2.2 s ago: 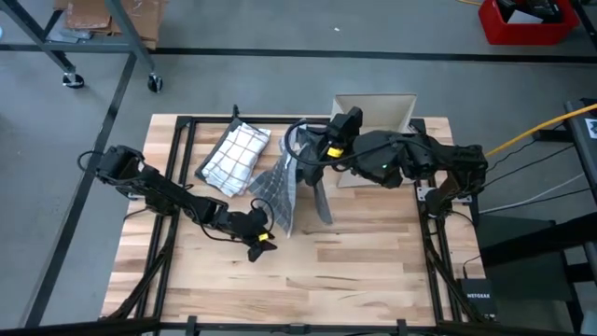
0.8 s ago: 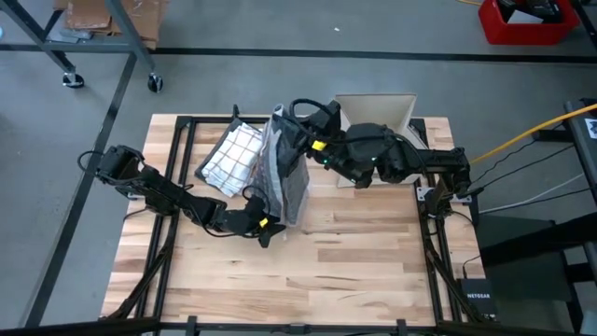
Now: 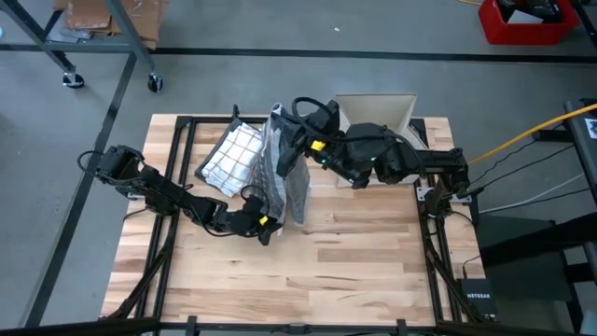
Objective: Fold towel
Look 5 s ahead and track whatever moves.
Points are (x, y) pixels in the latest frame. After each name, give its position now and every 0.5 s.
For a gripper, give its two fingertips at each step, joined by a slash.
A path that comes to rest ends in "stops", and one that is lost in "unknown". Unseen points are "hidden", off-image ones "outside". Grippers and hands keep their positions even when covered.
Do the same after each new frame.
grey checked towel: (282, 171) (279, 168) (279, 170) (284, 176) (278, 179) (272, 171) (274, 166) (268, 167) (254, 178) (255, 193) (267, 208)
robot's left gripper: (278, 221)/(282, 226) (280, 219)/(284, 223) (281, 226)/(281, 226) (268, 243)/(268, 243) (224, 186)/(224, 186) (212, 164)/(212, 164) (198, 139)/(198, 139) (194, 124)/(194, 124) (206, 129)/(206, 129) (212, 135)/(212, 135) (241, 169)/(241, 169)
robot's right gripper: (272, 113)/(272, 113) (267, 107)/(267, 106) (266, 107)/(266, 107) (292, 95)/(292, 95) (300, 101)/(301, 100) (300, 103)/(309, 96) (323, 97)/(332, 92) (310, 104)/(320, 98) (275, 177)/(278, 166) (293, 200)/(296, 190) (255, 183)/(260, 175)

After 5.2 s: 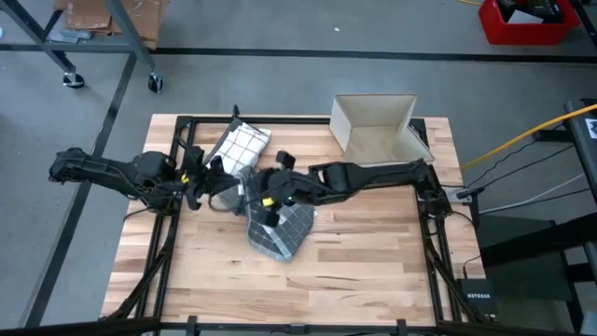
robot's left gripper: (242, 181)/(242, 181) (236, 208)/(236, 208) (237, 210)/(237, 210) (236, 212)/(236, 212) (235, 215)/(235, 215) (230, 222)/(230, 222) (239, 216)/(239, 216) (250, 218)/(250, 218) stops
robot's right gripper: (252, 191)/(255, 182) (245, 208)/(247, 198) (239, 213)/(241, 203) (237, 209)/(239, 199) (236, 206)/(239, 196) (241, 236)/(241, 226) (245, 231)/(242, 223) (250, 234)/(245, 229) (251, 232)/(245, 229) (249, 225)/(243, 222) (247, 221)/(242, 218)

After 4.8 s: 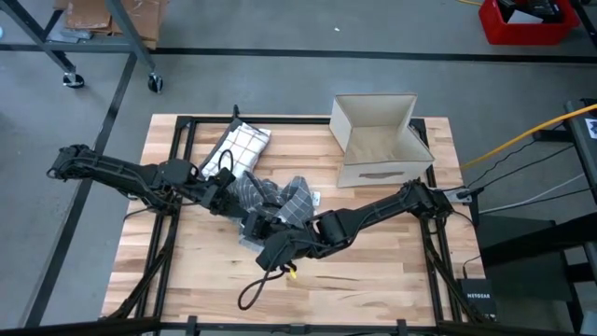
grey checked towel: (271, 212) (271, 212) (271, 212) (271, 211) (271, 209) (275, 207) (282, 209) (283, 215) (283, 219) (283, 223) (285, 218)
robot's left gripper: (250, 217)/(250, 217) (249, 219)/(249, 219) (249, 218)/(249, 218) (249, 218)/(249, 218) (250, 194)/(248, 196) (240, 173)/(233, 184) (258, 179)/(255, 191) (258, 187)/(256, 197) (261, 200)/(260, 208) (254, 218)/(252, 225) (243, 225)/(243, 225)
robot's right gripper: (248, 221)/(242, 219) (246, 222)/(240, 219) (247, 227)/(242, 223) (247, 219)/(246, 218) (252, 201)/(252, 201) (270, 170)/(270, 170) (281, 164)/(281, 164) (283, 197)/(284, 196) (285, 225)/(285, 225) (285, 227)/(286, 226) (298, 194)/(298, 193)

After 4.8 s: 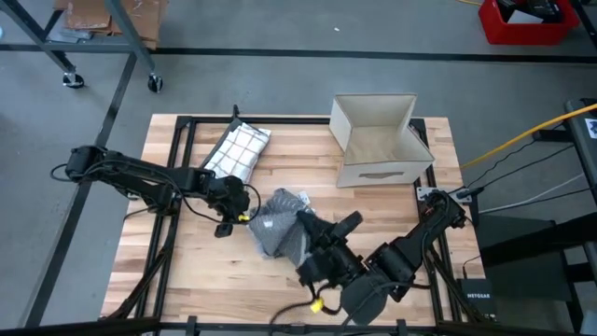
grey checked towel: (284, 226) (287, 205) (279, 170) (262, 125) (245, 99) (243, 101) (257, 132) (266, 171) (279, 212) (288, 238) (289, 245)
robot's left gripper: (247, 223)/(247, 224) (237, 217)/(237, 217) (221, 160)/(221, 160) (179, 84)/(179, 84) (120, 27)/(120, 27) (126, 26)/(126, 26) (164, 97)/(164, 97) (189, 164)/(189, 164) (199, 235)/(199, 235) (218, 271)/(218, 271) (223, 225)/(223, 225)
robot's right gripper: (297, 211)/(298, 210) (300, 159)/(300, 159) (316, 101)/(316, 100) (332, 46)/(332, 46) (363, 8)/(364, 7) (361, 17)/(362, 16) (363, 70)/(363, 70) (373, 115)/(374, 114) (377, 163)/(378, 162) (372, 228)/(372, 227) (354, 229)/(354, 228)

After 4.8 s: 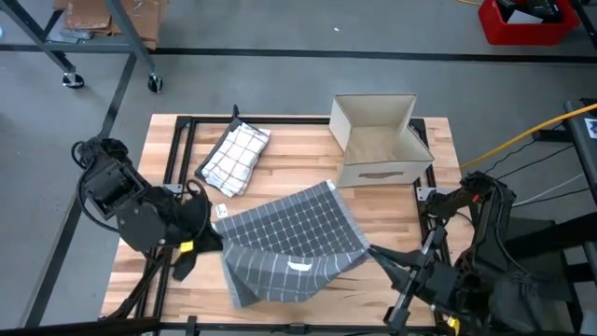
grey checked towel: (291, 245) (288, 244) (286, 239) (289, 231) (287, 224) (285, 220) (283, 216) (285, 226) (287, 231) stops
robot's left gripper: (231, 248)/(231, 248) (219, 217)/(219, 217) (225, 206)/(225, 206) (221, 189)/(221, 189) (215, 186)/(215, 186) (205, 174)/(205, 174) (199, 196)/(199, 196) (210, 216)/(210, 216) (209, 244)/(209, 244) (216, 261)/(216, 261) (217, 261)/(217, 261)
robot's right gripper: (368, 246)/(368, 245) (343, 196)/(344, 195) (329, 174)/(329, 174) (337, 157)/(337, 156) (324, 134)/(325, 133) (322, 115)/(322, 114) (315, 137)/(316, 137) (324, 170)/(324, 169) (341, 198)/(341, 198) (350, 206)/(350, 205) (348, 202)/(348, 202)

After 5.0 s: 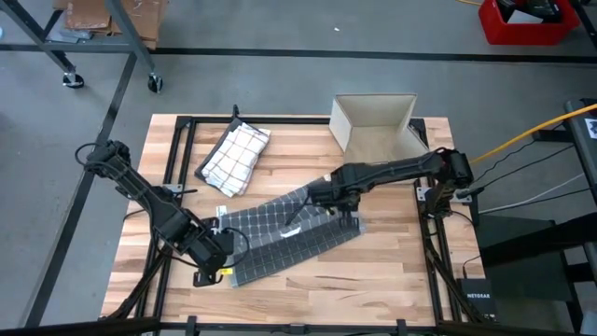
grey checked towel: (287, 232) (287, 232) (287, 231) (286, 231) (286, 232) (286, 232) (280, 232) (260, 229) stops
robot's left gripper: (217, 261)/(217, 261) (223, 268)/(223, 269) (220, 268)/(219, 273) (225, 257)/(225, 260) (244, 236)/(244, 236) (254, 250)/(254, 250) (230, 263)/(230, 263) (190, 240)/(190, 240) (228, 254)/(228, 254) (249, 251)/(249, 251) (254, 260)/(254, 260)
robot's right gripper: (348, 203)/(348, 203) (354, 221)/(354, 221) (357, 221)/(357, 217) (357, 223)/(360, 212) (357, 226)/(363, 216) (339, 238)/(345, 228) (339, 238)/(345, 228) (336, 239)/(341, 228) (326, 221)/(330, 210) (323, 214)/(324, 203) (323, 217)/(323, 206)

